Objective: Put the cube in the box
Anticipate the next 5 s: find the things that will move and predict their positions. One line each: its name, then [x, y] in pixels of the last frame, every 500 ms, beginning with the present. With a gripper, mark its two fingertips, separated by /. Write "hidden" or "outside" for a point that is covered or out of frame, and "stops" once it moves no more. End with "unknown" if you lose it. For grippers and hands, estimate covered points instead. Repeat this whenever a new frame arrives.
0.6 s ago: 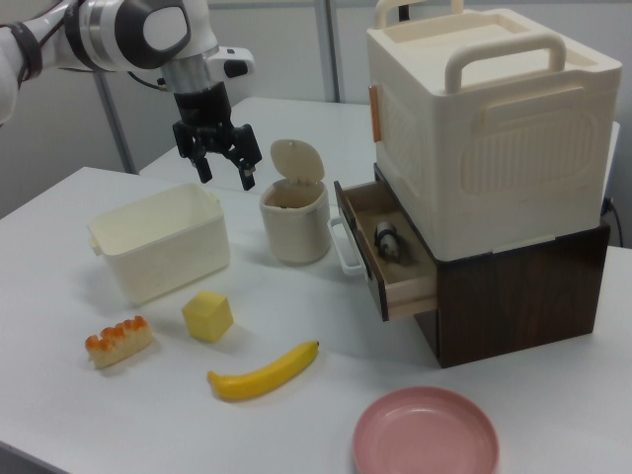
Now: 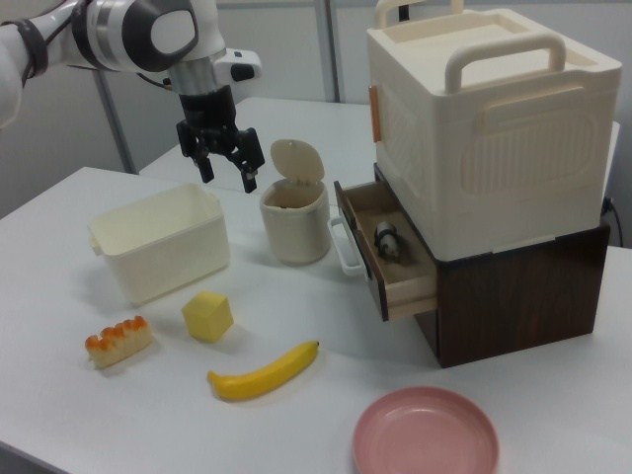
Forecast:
yellow cube: [207, 316] [207, 316] [207, 316] [207, 316] [207, 316] [207, 316] [207, 316] [206, 313] [187, 268] [169, 223] [154, 188]
black robot gripper: [208, 181]/[251, 191] [203, 183]/[246, 192] [197, 185]/[241, 194] [190, 189]/[234, 198] [172, 201]/[214, 212] [171, 233]/[213, 243] [177, 272]/[217, 281] [181, 305]/[220, 313] [164, 258]/[198, 268] [147, 212]/[177, 223] [139, 176]/[167, 188]

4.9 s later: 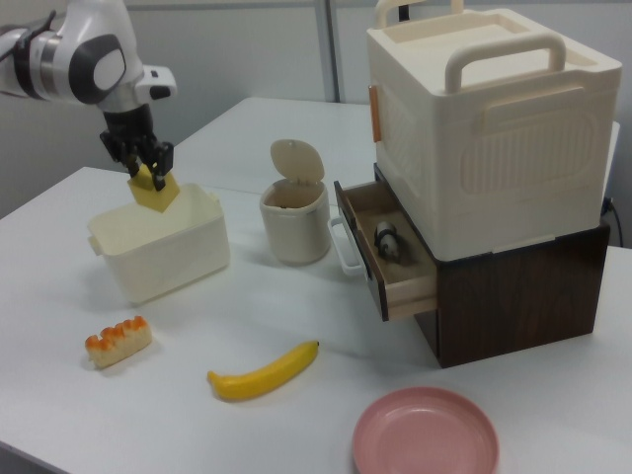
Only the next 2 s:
black robot gripper: [133, 176]/[160, 189] [158, 175]/[189, 188] [182, 175]/[218, 187] [204, 175]/[244, 186] [211, 177]/[251, 188]

